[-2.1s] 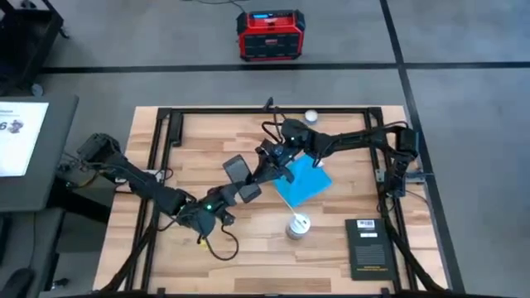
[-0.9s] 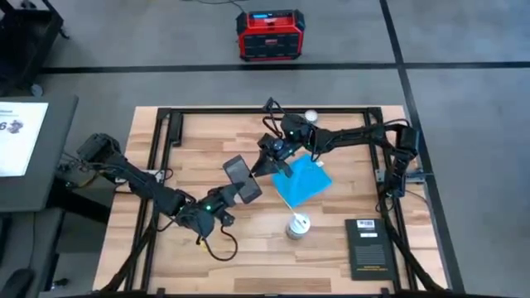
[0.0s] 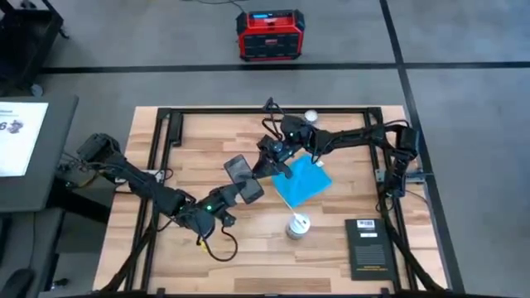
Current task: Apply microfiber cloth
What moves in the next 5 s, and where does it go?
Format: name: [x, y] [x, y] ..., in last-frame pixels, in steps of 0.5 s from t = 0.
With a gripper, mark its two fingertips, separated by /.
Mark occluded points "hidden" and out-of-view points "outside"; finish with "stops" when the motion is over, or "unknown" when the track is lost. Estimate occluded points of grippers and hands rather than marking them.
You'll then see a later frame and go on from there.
smartphone: [244, 179] [244, 180] [243, 181] [238, 175] [237, 175] [230, 175] [226, 175] [225, 176] [226, 181] [229, 187] [234, 191]
left gripper: [246, 182]/[244, 185] [246, 183]/[244, 187] [245, 185]/[243, 188] [237, 180]/[238, 183] [234, 176]/[235, 180] [234, 179]/[233, 182] [232, 176]/[231, 180] [227, 174]/[229, 178] [228, 178]/[229, 183] [233, 185]/[234, 188] [238, 189]/[237, 192]
right gripper: [250, 172]/[253, 178] [250, 176]/[252, 181] [248, 182]/[250, 186] [243, 169]/[248, 174] [239, 164]/[243, 169] [258, 156]/[261, 159] [272, 160]/[274, 162] [279, 167]/[281, 170] [279, 167]/[281, 170] [279, 171]/[281, 173] [280, 180]/[282, 182]

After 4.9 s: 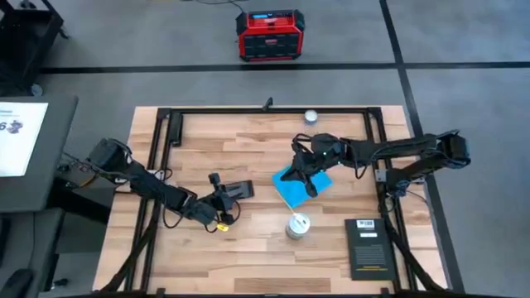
smartphone: [234, 191] [234, 191] [234, 191] [235, 191] [237, 190] [237, 190] [238, 190] [240, 196] [243, 203] stops
left gripper: [237, 190]/[236, 193] [235, 188]/[234, 192] [229, 189]/[228, 193] [228, 190]/[227, 194] [227, 188]/[226, 193] [226, 185]/[224, 191] [230, 186]/[227, 192] [234, 192]/[231, 198] [236, 197]/[233, 202] [234, 193]/[231, 198] [231, 192]/[229, 195]
right gripper: [280, 178]/[282, 180] [273, 192]/[274, 194] [260, 203]/[262, 205] [256, 206]/[257, 208] [257, 205]/[258, 208] [256, 205]/[258, 207] [256, 201]/[258, 204] stops

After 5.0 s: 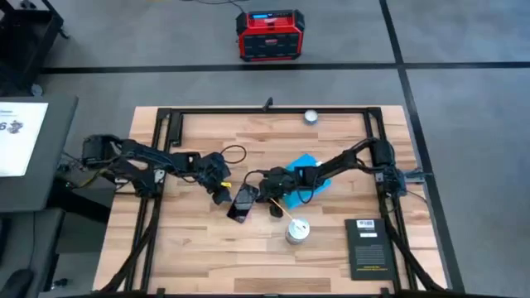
left gripper: [231, 192]/[229, 195] [242, 197]/[238, 199] [243, 199]/[239, 201] [240, 200]/[237, 203] [244, 205]/[241, 208] [240, 200]/[237, 202] [236, 192]/[234, 195] [234, 185]/[233, 188] stops
right gripper: [253, 199]/[255, 202] [251, 201]/[253, 204] [253, 203]/[254, 205] [251, 204]/[253, 206] [253, 197]/[255, 199] [253, 198]/[255, 200] [248, 200]/[251, 203] [239, 200]/[245, 204] [236, 196]/[243, 201] stops

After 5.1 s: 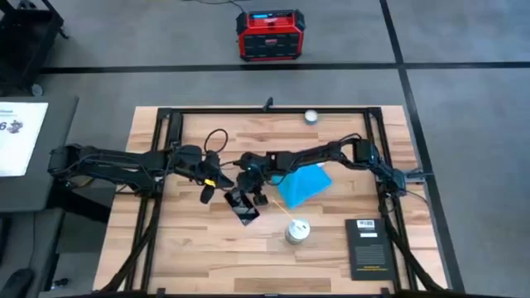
smartphone: [242, 206] [242, 196] [242, 182] [243, 177] stops
left gripper: [235, 184]/[234, 186] [235, 189]/[233, 191] [231, 188]/[229, 190] [225, 184]/[223, 187] [222, 185]/[220, 187] [221, 183]/[219, 186] [223, 177]/[222, 181] [229, 176]/[228, 181] [237, 180]/[235, 185] [234, 175]/[234, 181] [234, 174]/[234, 180]
right gripper: [235, 192]/[242, 197] [236, 183]/[242, 188] [238, 171]/[244, 174] [242, 167]/[247, 170] [245, 171]/[250, 174] stops

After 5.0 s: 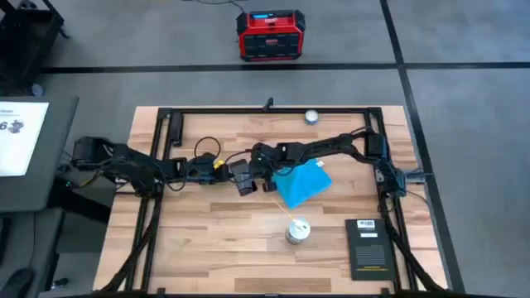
smartphone: [243, 177] [242, 178] [241, 178] [242, 179] [243, 179] [241, 184] [240, 185] [237, 178] [232, 169] stops
left gripper: [234, 174]/[234, 180] [237, 174]/[237, 180] [240, 175]/[240, 180] [242, 175]/[240, 181] [242, 175]/[241, 181] [242, 179]/[240, 184] [241, 179]/[239, 184] [237, 173]/[236, 178] [233, 165]/[232, 170] [235, 163]/[235, 168] [238, 164]/[237, 169]
right gripper: [248, 174]/[251, 177] [247, 175]/[250, 178] [246, 176]/[249, 179] [245, 177]/[248, 180] [244, 177]/[247, 180] [241, 181]/[244, 184] [240, 182]/[243, 185] [241, 174]/[244, 177] [243, 163]/[246, 167] [245, 158]/[247, 163] [246, 158]/[248, 162]

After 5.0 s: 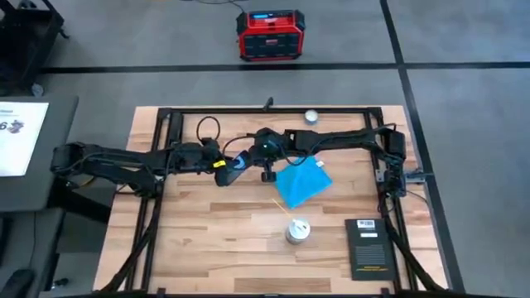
smartphone: [234, 168] [244, 172] [248, 170] [237, 167] [231, 166] [228, 166] [224, 167] [226, 169] [229, 172] [233, 176] [234, 179]
left gripper: [238, 164]/[237, 169] [245, 168]/[244, 173] [249, 170]/[248, 174] [240, 166]/[240, 170] [235, 164]/[234, 168] [231, 164]/[231, 168] [226, 166]/[227, 170] [229, 167]/[230, 170] [232, 170]/[234, 174] [235, 174]/[237, 177] [237, 176]/[238, 180]
right gripper: [246, 158]/[248, 162] [249, 160]/[253, 163] [234, 151]/[242, 158] [251, 140]/[259, 146] [278, 143]/[285, 149] [297, 169]/[302, 173] [300, 190]/[303, 193] [296, 197]/[299, 199] [295, 203]/[300, 206] [294, 210]/[301, 213] [294, 214]/[302, 218]

